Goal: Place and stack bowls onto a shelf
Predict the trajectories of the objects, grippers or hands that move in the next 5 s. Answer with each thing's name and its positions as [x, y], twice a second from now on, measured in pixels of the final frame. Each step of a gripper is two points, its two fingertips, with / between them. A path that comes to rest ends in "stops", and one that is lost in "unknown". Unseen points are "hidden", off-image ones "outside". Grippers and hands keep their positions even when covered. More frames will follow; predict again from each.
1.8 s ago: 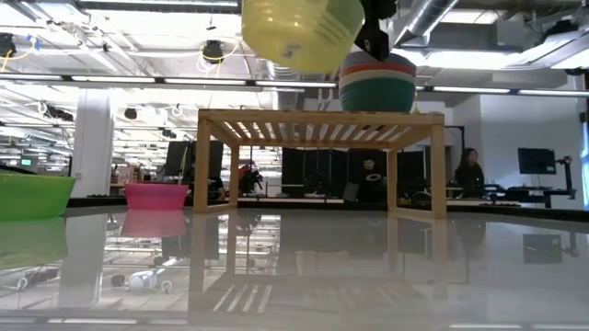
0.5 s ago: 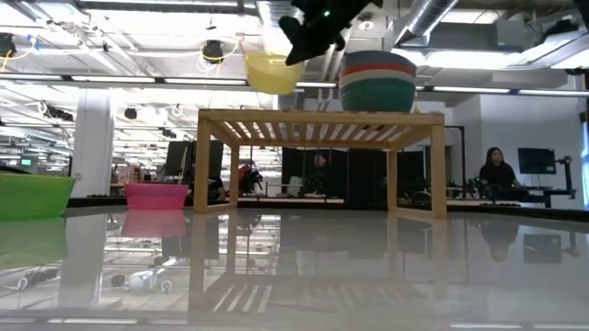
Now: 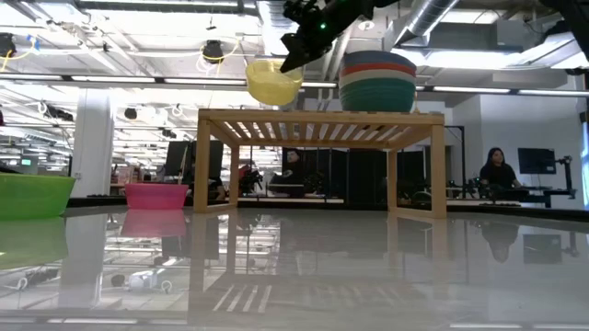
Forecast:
yellow bowl: [274, 82] [277, 88] [279, 96] [281, 101] stops
pink bowl: [156, 196] [156, 196] [156, 196] [156, 196] [156, 196] [156, 196] [156, 196] [150, 196] [149, 193] [146, 190] [133, 196]
robot's left gripper: outside [208, 24]/[215, 19] [216, 34]/[223, 28] [215, 34]/[223, 28] [194, 43]/[202, 39] [170, 110]/[179, 107] [144, 156]/[156, 155] [136, 187]/[148, 188] [146, 176]/[157, 177] [140, 190]/[151, 192] [140, 191]/[150, 192]
robot's right gripper: [284, 69]/[285, 69] [281, 73]/[281, 73] [286, 80]/[287, 80] [282, 77]/[284, 77] [303, 36]/[308, 42] [318, 35]/[323, 44] [349, 10]/[353, 20] [367, 14]/[372, 25] stops

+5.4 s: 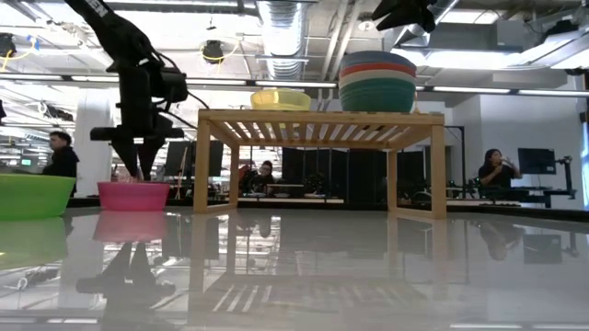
pink bowl: [133, 196] [130, 196] [125, 196] [123, 196] [126, 196] [167, 182] [204, 199] [190, 199] [190, 199] [194, 199] [194, 183]
robot's left gripper: [136, 175]/[146, 175] [120, 195]/[131, 197] [126, 196]/[127, 196] [106, 191]/[114, 192] [123, 177]/[134, 176] [104, 198]/[109, 197] [116, 183]/[120, 182] [132, 153]/[138, 150] [164, 155]/[171, 152] [164, 181]/[172, 178] [157, 199]/[160, 198]
robot's right gripper: [372, 17]/[377, 28] [373, 15]/[377, 26] [373, 15]/[377, 26] [372, 13]/[376, 24] [373, 14]/[377, 25] [371, 12]/[376, 24] [370, 4]/[375, 17] outside/[371, 13] [368, 1]/[373, 14] [371, 5]/[376, 18] [371, 5]/[375, 18]

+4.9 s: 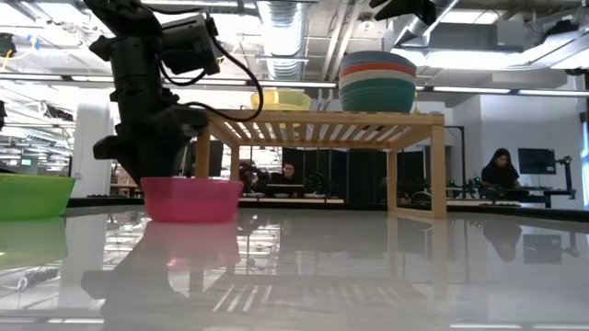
pink bowl: [191, 200] [202, 118] [253, 62] [275, 76] [281, 98] stops
green bowl: [27, 197] [27, 197] [27, 197] [27, 197] [27, 197] [27, 197] [27, 197] [30, 197] [32, 197] [36, 197] [89, 183]
robot's left gripper: [156, 200]/[164, 198] [176, 150]/[176, 150] [242, 57]/[242, 57] [264, 86]/[264, 86] [253, 84]/[261, 76] [183, 81]/[193, 73] [67, 154]/[76, 150] [48, 186]/[52, 187] [75, 164]/[81, 161] [48, 177]/[57, 177] [60, 189]/[61, 189]
robot's right gripper: [371, 5]/[375, 18] [372, 5]/[376, 18] outside/[382, 9] [386, 3]/[391, 16] [386, 5]/[391, 17] [380, 6]/[385, 18] outside/[359, 9] outside/[359, 5] outside/[358, 1] outside outside

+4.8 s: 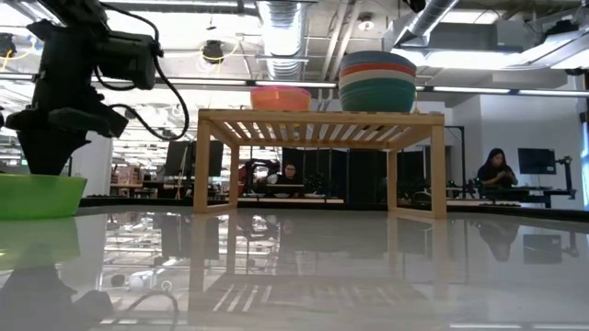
green bowl: [38, 197] [165, 163] [239, 74] [245, 52] [261, 42] [275, 36] [283, 36] [284, 46] [291, 71] [288, 87] [287, 93]
robot's left gripper: [40, 184]/[45, 185] [139, 169]/[139, 169] [215, 84]/[215, 84] [229, 50]/[229, 50] [243, 40]/[243, 40] [258, 22]/[258, 22] [266, 12]/[267, 12] outside [222, 8]/outside [224, 11]/[233, 2] [249, 30]/[255, 20]
robot's right gripper: outside [403, 36]/[409, 50] [333, 23]/[343, 41] outside/[301, 6] [281, 8]/[290, 12] [291, 25]/[298, 26] [299, 33]/[300, 33] [299, 44]/[299, 45] [299, 76]/[299, 76] [294, 84]/[297, 87] [301, 36]/[309, 45]

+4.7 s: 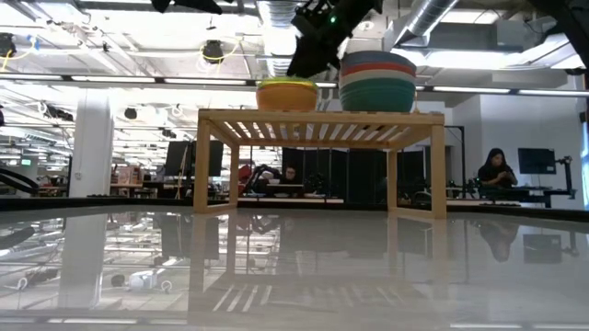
translucent blue bowl: hidden hidden hidden hidden hidden hidden hidden hidden [253, 31] [265, 47] [285, 74]
robot's left gripper: [225, 11]/[234, 2] [282, 38]/[286, 29] [302, 84]/[307, 79] [285, 100]/[291, 97] [215, 68]/[218, 61] [8, 29]/outside outside outside [180, 63]/[180, 63] [256, 38]/[256, 38] [269, 76]/[269, 76]
robot's right gripper: [290, 75]/[297, 80] [318, 5]/[325, 16] outside outside outside/[362, 4] outside/[340, 1] outside outside outside outside outside

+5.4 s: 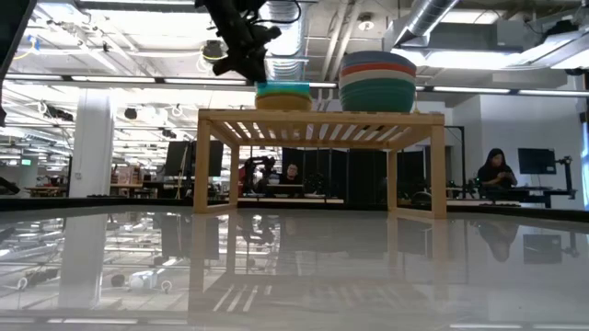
robot's left gripper: [264, 87]/[265, 87] [265, 84]/[276, 77] [278, 30]/[284, 21] outside [185, 24]/[185, 23] [172, 29]/[172, 29] [157, 42]/[157, 42] [149, 72]/[149, 72] [149, 83]/[149, 83] [149, 89]/[149, 89] [149, 89]/[149, 89]
robot's right gripper: outside outside outside outside outside outside [480, 36]/[480, 36] [474, 64]/[474, 64] [475, 73]/[474, 74] [475, 83]/[473, 86] [475, 85]/[473, 87]

